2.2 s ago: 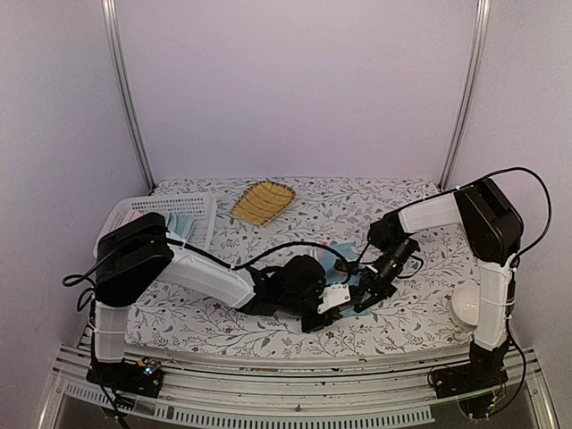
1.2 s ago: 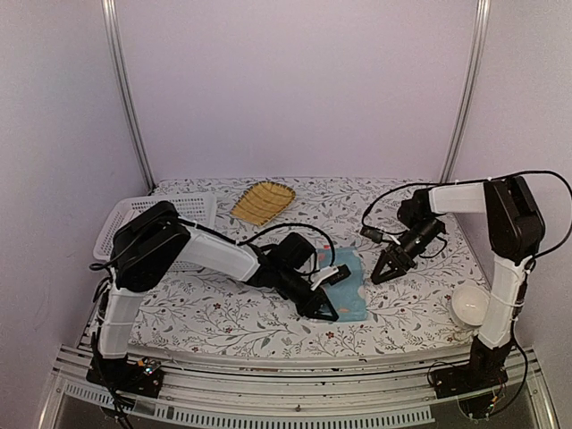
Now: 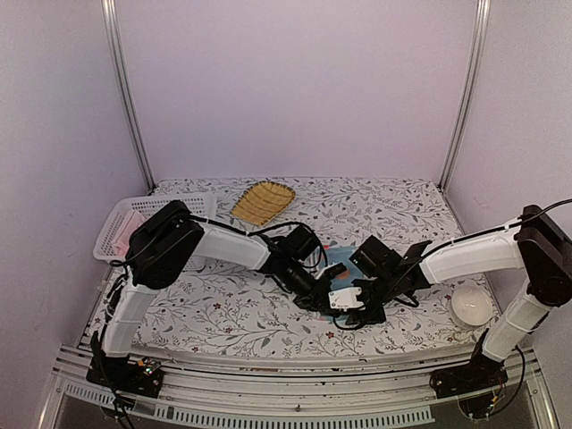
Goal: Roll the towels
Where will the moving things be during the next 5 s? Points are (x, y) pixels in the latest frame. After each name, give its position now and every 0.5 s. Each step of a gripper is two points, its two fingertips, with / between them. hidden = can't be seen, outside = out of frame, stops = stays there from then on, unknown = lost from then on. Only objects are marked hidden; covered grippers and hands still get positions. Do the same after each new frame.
robot's left gripper: (336, 315)/(337, 315) (330, 309)/(333, 309) (299, 290)/(307, 301) (344, 309)/(348, 326) (344, 317)/(344, 319) (348, 318)/(348, 319) (344, 313)/(344, 313) (345, 312)/(346, 312) (341, 310)/(343, 310) (301, 285)/(307, 293) (342, 305)/(344, 320)
robot's right gripper: (348, 323)/(346, 311) (346, 314)/(346, 311) (350, 322)/(350, 321) (350, 319)/(349, 318) (350, 319)/(350, 318) (365, 273)/(362, 267) (377, 294)/(377, 281) (355, 320)/(353, 305) (350, 318)/(350, 313) (354, 320)/(353, 318) (354, 319)/(353, 318)

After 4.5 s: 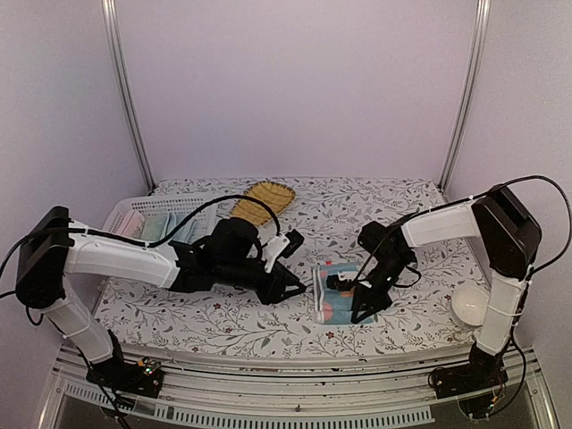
blue towel with colored dots: (344, 293) (344, 293) (344, 293) (348, 299) (352, 301) (349, 300) (347, 301) (343, 303) stops
robot's left gripper: (299, 284)/(305, 291) (342, 304)/(344, 318) (341, 310)/(342, 320) (347, 321)/(347, 324) (350, 318)/(351, 319) (347, 314)/(348, 315) (347, 315)/(349, 315) (330, 305)/(336, 307) (299, 285)/(306, 297) (336, 310)/(338, 326) (336, 316)/(336, 323)
robot's right gripper: (354, 320)/(353, 318) (354, 319)/(353, 318) (354, 319)/(353, 318) (363, 276)/(361, 270) (390, 236)/(388, 222) (376, 323)/(372, 306) (359, 323)/(357, 309) (352, 323)/(352, 320) (349, 319)/(348, 318) stops

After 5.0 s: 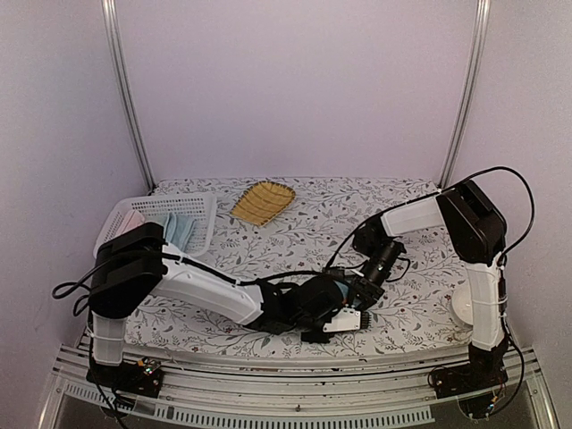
blue towel with colored dots: (341, 304) (346, 304) (352, 305) (350, 305) (349, 307) (336, 319) (337, 314) (338, 314) hidden hidden (337, 315)
robot's left gripper: (336, 317)/(336, 323) (347, 324)/(347, 329) (348, 316)/(350, 318) (345, 316)/(347, 317) (344, 316)/(346, 317) (307, 284)/(314, 290) (318, 301)/(323, 317) (339, 314)/(340, 330) (339, 317)/(340, 325) (339, 318)/(339, 324) (338, 324)/(339, 329)
robot's right gripper: (348, 319)/(347, 317) (372, 242)/(372, 233) (379, 291)/(376, 272) (363, 317)/(360, 297) (355, 317)/(354, 313) (348, 327)/(347, 325) (345, 322)/(344, 321) (345, 321)/(345, 320) (343, 306)/(341, 303) stops

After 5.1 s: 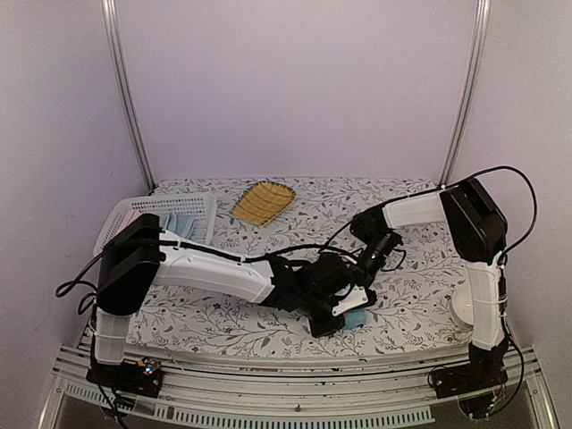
blue towel with colored dots: (337, 315) (345, 308) (344, 309) (344, 310) (341, 310) (337, 304) (336, 304) hidden (343, 307) (338, 307) (334, 307)
robot's left gripper: (340, 322)/(341, 327) (347, 315)/(349, 317) (345, 313)/(346, 314) (343, 313)/(344, 313) (334, 305)/(339, 307) (298, 284)/(306, 292) (327, 298)/(332, 316) (340, 295)/(342, 314) (341, 305)/(343, 313) (334, 299)/(337, 305) (332, 299)/(335, 304)
robot's right gripper: (342, 302)/(343, 301) (384, 222)/(383, 214) (371, 312)/(364, 289) (356, 326)/(350, 305) (347, 317)/(345, 307) (345, 313)/(342, 306) (346, 306)/(344, 303) (348, 309)/(346, 307) (360, 290)/(356, 284) (376, 296)/(373, 279) (356, 306)/(353, 286)

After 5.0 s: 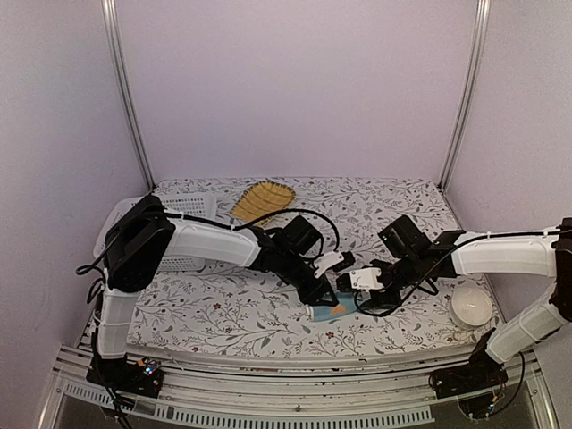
blue towel with colored dots: (334, 307) (333, 307) (325, 307) (326, 312) (327, 314) (329, 313) hidden hidden (190, 211) (176, 218) (170, 230)
robot's left gripper: (332, 299)/(335, 304) (332, 300)/(334, 303) (315, 295)/(321, 303) (305, 293)/(313, 309) (320, 299)/(324, 318) (325, 303)/(326, 311) (311, 295)/(313, 301) (263, 220)/(267, 224) (212, 197)/(217, 199) (167, 197)/(172, 198) (168, 219)/(172, 220)
robot's right gripper: (358, 309)/(355, 288) (353, 312)/(349, 292) (343, 307)/(341, 299) (340, 309)/(339, 304) (341, 311)/(340, 307) (344, 309)/(343, 305) (366, 270)/(364, 257) (371, 266)/(373, 255) stops

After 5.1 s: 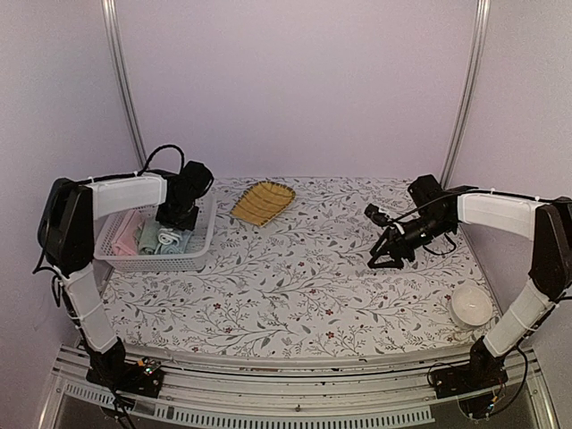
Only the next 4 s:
blue towel with colored dots: (173, 232) (179, 233) (186, 231) (189, 238) (191, 239) (192, 236) (193, 234) stops
robot's left gripper: (171, 222)/(176, 223) (180, 226)/(184, 228) (189, 219)/(194, 220) (189, 231)/(194, 232) (190, 232)/(198, 232) (182, 230)/(199, 230) (180, 206)/(200, 204) (174, 167)/(206, 170) (162, 130)/(195, 135)
robot's right gripper: (370, 265)/(372, 254) (369, 268)/(371, 257) (369, 270)/(371, 259) (370, 271)/(372, 259) (370, 272)/(372, 260) (369, 275)/(372, 259) (372, 264)/(377, 245) (420, 153)/(441, 148) (436, 118)/(462, 119)

